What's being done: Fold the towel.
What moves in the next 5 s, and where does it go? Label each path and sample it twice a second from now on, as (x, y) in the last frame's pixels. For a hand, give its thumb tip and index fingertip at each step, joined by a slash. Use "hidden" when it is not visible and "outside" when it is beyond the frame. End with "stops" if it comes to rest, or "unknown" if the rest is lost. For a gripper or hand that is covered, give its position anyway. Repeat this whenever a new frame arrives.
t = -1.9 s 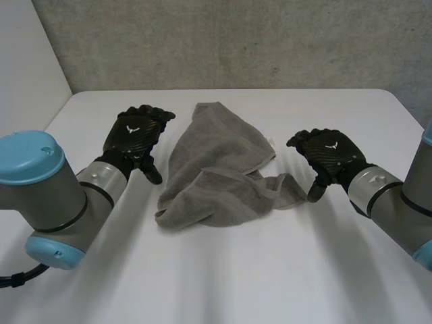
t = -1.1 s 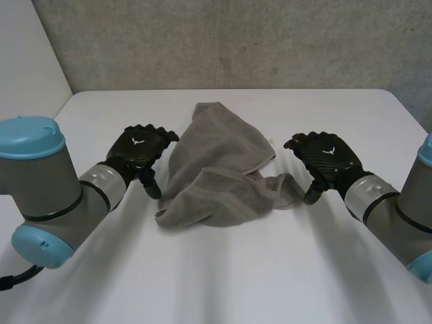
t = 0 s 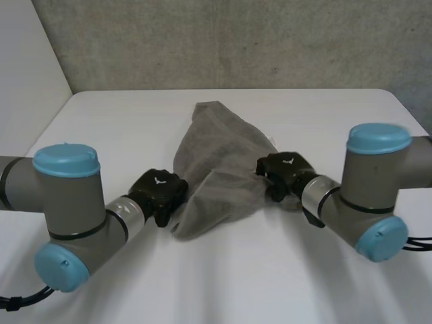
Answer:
grey towel: (225, 172) (272, 185) (297, 201) (289, 202) (281, 202) (256, 209) (219, 220) (229, 221) (244, 223) (252, 184) (240, 152)
left black-gloved robot hand: (161, 224)/(183, 195) (201, 261)/(236, 220) (219, 207)/(250, 153) (213, 193)/(239, 149) (206, 179)/(228, 144) (181, 202)/(205, 166) (162, 279)/(197, 234) (192, 251)/(228, 199) (214, 237)/(245, 196) (202, 176)/(221, 138) (154, 150)/(161, 119)
right black-gloved robot hand: (276, 198)/(260, 174) (348, 201)/(324, 178) (360, 200)/(331, 146) (347, 213)/(316, 158) (335, 225)/(302, 170) (312, 239)/(275, 185) (287, 248)/(247, 196) (299, 231)/(269, 194) (315, 230)/(288, 199) (326, 178)/(303, 147) (332, 133)/(311, 104)

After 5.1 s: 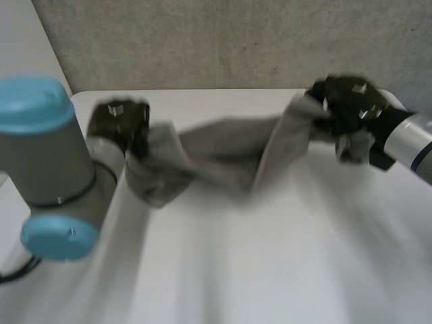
grey towel: (236, 150) (242, 219) (242, 219) (240, 220) (233, 220) (226, 220) (228, 206) (234, 170) (240, 134) (238, 138) (237, 143)
left black-gloved robot hand: (142, 154)/(146, 127) (159, 223)/(181, 151) (169, 202)/(206, 154) (165, 204)/(190, 173) (154, 205)/(171, 185) (138, 205)/(153, 188) (133, 184)/(146, 166) (127, 127)/(137, 106) (121, 70)/(128, 46) (108, 97)/(116, 74) (96, 125)/(105, 102)
right black-gloved robot hand: (333, 131)/(312, 102) (327, 206)/(294, 163) (312, 233)/(283, 207) (300, 233)/(281, 215) (297, 229)/(282, 216) (300, 225)/(286, 211) (309, 198)/(294, 182) (326, 132)/(312, 112) (343, 66)/(330, 42) (362, 96)/(346, 72) (382, 126)/(362, 103)

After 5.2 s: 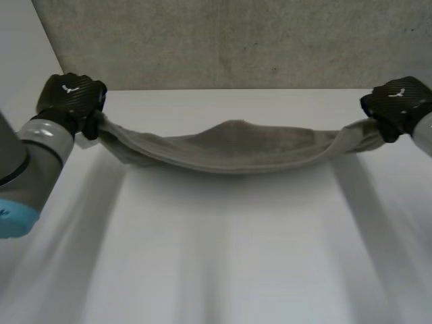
grey towel: (236, 145) (240, 143) (243, 142) (231, 76) (239, 143) (245, 162) (244, 142) (228, 60) (238, 147) (243, 167) (245, 174)
left black-gloved robot hand: (91, 136)/(101, 113) (107, 118)/(116, 94) (122, 99)/(132, 76) outside (94, 131)/(104, 108) (78, 128)/(89, 103) (116, 161)/(128, 142) outside (110, 154)/(122, 133) (88, 154)/(102, 131) (121, 160)/(131, 136)
right black-gloved robot hand: (389, 138)/(369, 115) (372, 120)/(355, 98) (354, 101)/(341, 81) outside (385, 126)/(366, 102) (409, 125)/(387, 100) (380, 146)/(357, 128) outside (369, 149)/(350, 126) (396, 146)/(377, 124) (370, 149)/(356, 128)

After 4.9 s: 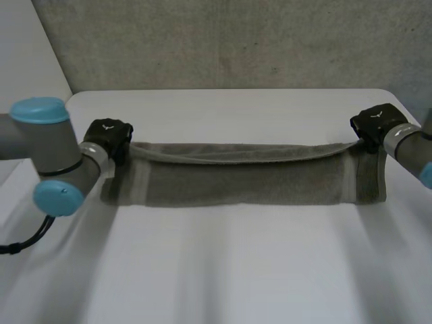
grey towel: (246, 174) (245, 174) (244, 173) (248, 173) (281, 178) (279, 181) (265, 181) stops
left black-gloved robot hand: (119, 161)/(129, 140) (129, 160)/(137, 117) (138, 173)/(151, 116) (140, 188)/(158, 127) (138, 193)/(156, 130) (139, 189)/(156, 123) (146, 185)/(164, 118) (153, 183)/(172, 114) (157, 181)/(175, 111) (160, 181)/(178, 111) (162, 182)/(179, 112)
right black-gloved robot hand: (371, 149)/(356, 132) (367, 151)/(353, 112) (372, 178)/(355, 139) (384, 192)/(367, 166) (400, 150)/(385, 129) (304, 156)/(282, 126) (293, 193)/(268, 157) (337, 184)/(315, 153) (340, 189)/(319, 158) (340, 213)/(320, 178) (335, 209)/(317, 174)

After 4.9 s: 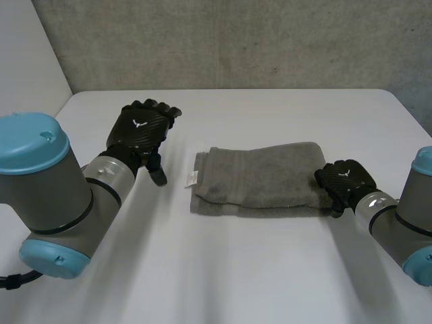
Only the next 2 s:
grey towel: (265, 180) (260, 178) (240, 179) (240, 183) (240, 184)
left black-gloved robot hand: (162, 183)/(179, 113) (161, 179)/(178, 109) (169, 161)/(182, 88) (202, 161)/(208, 95) (217, 194)/(221, 140)
right black-gloved robot hand: (336, 215)/(318, 178) (330, 180)/(310, 149) (244, 185)/(220, 151) (272, 190)/(246, 137) (276, 208)/(254, 161)

